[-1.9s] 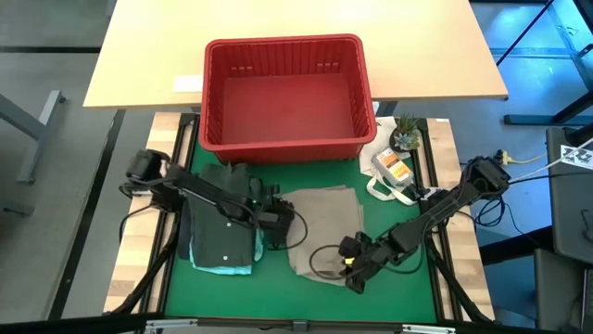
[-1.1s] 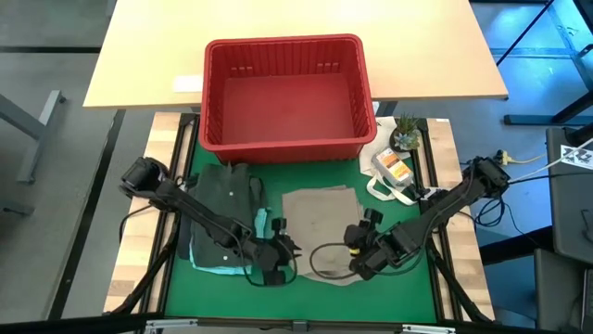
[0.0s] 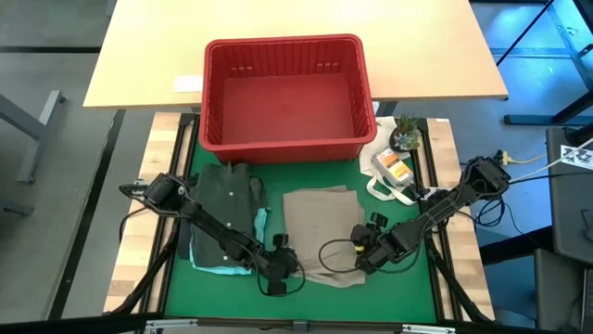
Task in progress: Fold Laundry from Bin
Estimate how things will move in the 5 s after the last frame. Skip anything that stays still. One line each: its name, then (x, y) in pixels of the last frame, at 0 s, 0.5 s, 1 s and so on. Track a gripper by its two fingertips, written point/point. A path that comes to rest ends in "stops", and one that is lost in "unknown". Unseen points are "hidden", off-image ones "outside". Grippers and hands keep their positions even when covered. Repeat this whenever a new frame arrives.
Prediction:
robot's left gripper: (296, 268)/(296, 273) (297, 265)/(297, 270) (303, 247)/(303, 253) (305, 235)/(307, 249) (292, 223)/(296, 235) (283, 201)/(291, 210) (282, 200)/(290, 208) (282, 200)/(291, 208) (283, 200)/(292, 208) (283, 204)/(292, 212) (278, 227)/(285, 236)
robot's right gripper: (358, 246)/(361, 235) (359, 246)/(363, 235) (356, 249)/(360, 237) (354, 257)/(361, 240) (356, 244)/(367, 225) (371, 229)/(380, 210) (363, 212)/(376, 199) (352, 212)/(365, 200) (343, 216)/(356, 205) (339, 218)/(351, 205) (338, 221)/(348, 206)

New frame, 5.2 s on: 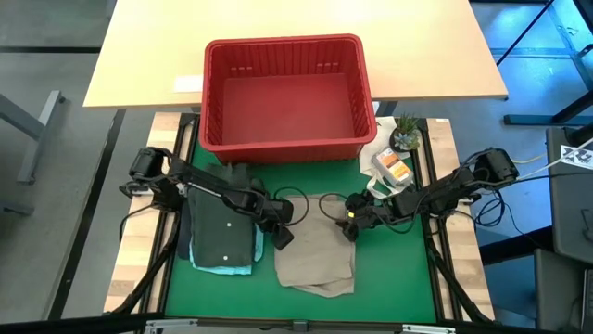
folded beige garment: (316, 244) (313, 249) (311, 249) (309, 250) (316, 247) (319, 246) (317, 246) (312, 245) (300, 242) (292, 235) (282, 233)
robot's left gripper: (276, 231)/(283, 240) (277, 232)/(284, 241) (277, 232)/(285, 241) (279, 227)/(287, 235) (279, 221)/(288, 228) (280, 215)/(290, 221) (284, 217)/(290, 221) (285, 216)/(285, 216) (279, 214)/(279, 214) (270, 222)/(270, 222) (257, 218)/(257, 218)
robot's right gripper: (336, 223)/(345, 207) (335, 232)/(341, 215) (330, 234)/(334, 222) (333, 230)/(333, 229) (342, 223)/(342, 221) (342, 223)/(342, 221) (341, 223)/(342, 221) (336, 223)/(336, 222) (323, 224)/(323, 222) (314, 222)/(314, 220) (308, 217)/(308, 215)

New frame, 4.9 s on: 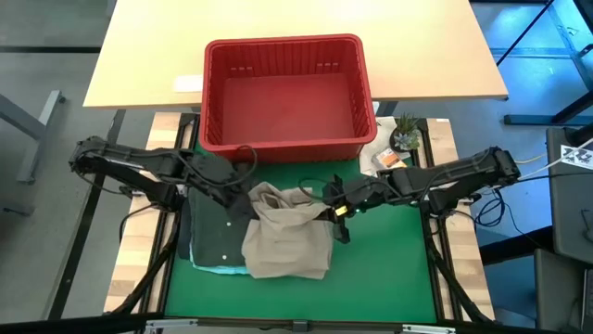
folded beige garment: (288, 233) (256, 236) (228, 233) (221, 226) (223, 223) stops
robot's left gripper: (263, 219)/(263, 219) (230, 218)/(230, 218) (199, 214)/(199, 214) (189, 190)/(190, 190) (185, 199)/(187, 199) (182, 193)/(191, 196) (182, 192)/(193, 195) (185, 188)/(195, 190) (206, 195)/(213, 199) (211, 224)/(216, 231) (213, 236)/(213, 236)
robot's right gripper: (310, 217)/(310, 215) (284, 223)/(284, 220) (249, 218)/(249, 215) (243, 199)/(243, 196) (246, 193)/(247, 189) (246, 192)/(248, 184) (249, 185)/(255, 167) (250, 180)/(256, 162) (245, 210)/(245, 190) (244, 229)/(241, 211) (237, 231)/(237, 231)

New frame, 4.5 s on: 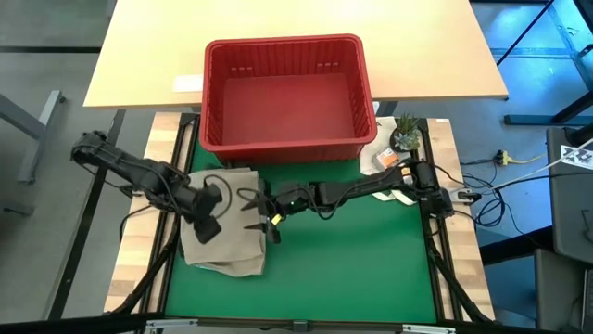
robot's left gripper: (211, 224)/(216, 231) (213, 236)/(213, 236) (213, 237)/(213, 237) (214, 240)/(214, 240) (217, 239)/(217, 239) (212, 236)/(212, 236) (208, 215)/(208, 215) (207, 215)/(207, 215) (209, 218)/(209, 218) (204, 215)/(204, 215) (200, 202)/(200, 202)
robot's right gripper: (244, 229)/(241, 211) (237, 231)/(237, 231) (244, 233)/(244, 233) (249, 231)/(249, 231) (253, 231)/(253, 230) (247, 224)/(246, 224) (241, 201)/(241, 201) (245, 205)/(245, 205) (250, 209)/(250, 208) (247, 204)/(247, 204) (240, 196)/(240, 195)

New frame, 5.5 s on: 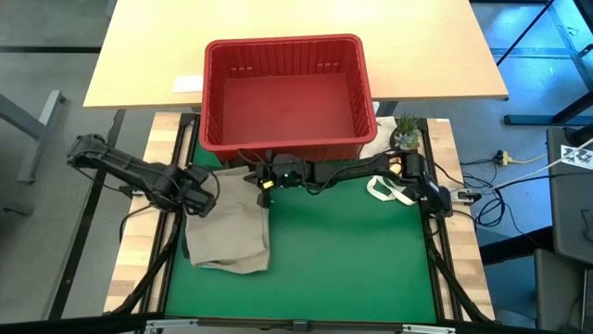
robot's left gripper: (196, 191)/(196, 191) (204, 192)/(204, 192) (209, 196)/(209, 196) (207, 194)/(207, 194) (202, 184)/(202, 184) (208, 196)/(209, 196) (220, 241)/(220, 241) (209, 256)/(209, 256) (206, 255)/(206, 255) (208, 262)/(208, 262) (209, 259)/(209, 259)
robot's right gripper: (244, 180)/(244, 180) (253, 187)/(253, 187) (258, 189)/(258, 189) (255, 187)/(255, 187) (242, 175)/(242, 175) (235, 192)/(235, 191) (244, 239)/(244, 239) (249, 249)/(248, 248) (249, 247)/(249, 247) (250, 252)/(249, 245) (255, 247)/(253, 236)

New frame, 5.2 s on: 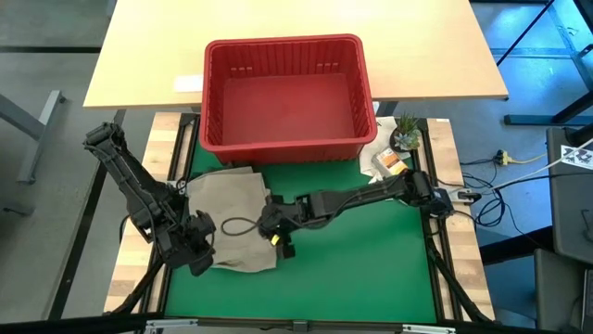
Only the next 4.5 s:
folded beige garment: (232, 220) (232, 220) (232, 220) (231, 220) (230, 219) (235, 218) (246, 215) (257, 212) stops
folded dark green buttoned shirt: (229, 216) (229, 216) (229, 216) (228, 216) (228, 216) (233, 214) (243, 213) (253, 211) stops
folded turquoise garment: (231, 226) (231, 226) (231, 226) (230, 226) (231, 225) (236, 223) (248, 220) (259, 217) stops
folded charcoal garment: (222, 220) (222, 220) (222, 220) (222, 220) (222, 219) (227, 218) (237, 217) (247, 217) stops
robot's left gripper: (215, 253)/(215, 253) (212, 241)/(215, 246) (192, 234)/(200, 240) (185, 230)/(194, 234) (182, 230)/(191, 230) (200, 239)/(209, 238) (223, 244)/(231, 244) (226, 252)/(233, 253) (246, 229)/(250, 230) (274, 210)/(277, 214)
robot's right gripper: (265, 239)/(263, 229) (287, 227)/(286, 218) (306, 217)/(305, 208) (315, 210)/(315, 202) (315, 211)/(315, 202) (313, 211)/(312, 202) (304, 210)/(304, 201) (305, 199)/(306, 192) stops

